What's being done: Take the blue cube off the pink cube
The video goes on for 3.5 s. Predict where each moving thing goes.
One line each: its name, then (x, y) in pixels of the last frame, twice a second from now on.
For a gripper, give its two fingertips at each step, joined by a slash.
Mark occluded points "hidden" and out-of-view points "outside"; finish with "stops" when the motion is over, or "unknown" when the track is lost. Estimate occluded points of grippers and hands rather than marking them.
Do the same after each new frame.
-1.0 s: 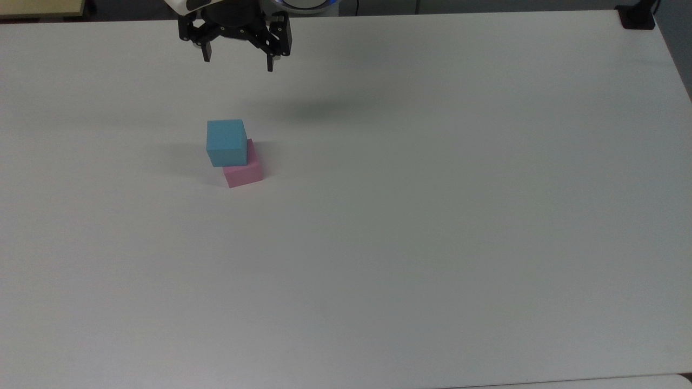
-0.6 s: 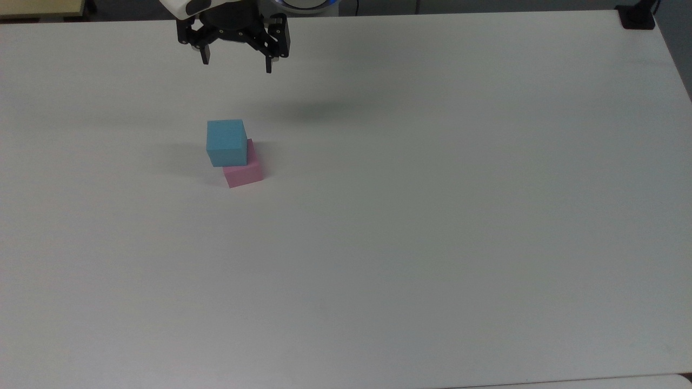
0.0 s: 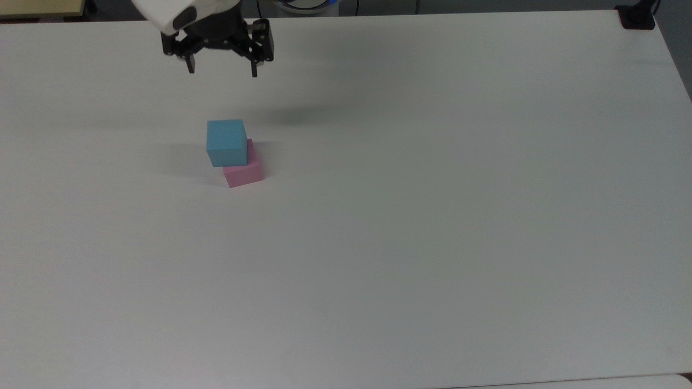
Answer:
blue cube: (227, 143) (227, 143) (229, 143) (213, 139) (170, 148) (133, 169) stops
black robot gripper: (191, 73)/(255, 77) (197, 128)/(252, 129) (209, 146)/(250, 147) (195, 142)/(233, 144) (152, 147)/(192, 152) (113, 167)/(151, 173) (109, 171)/(148, 176) (104, 170)/(154, 179)

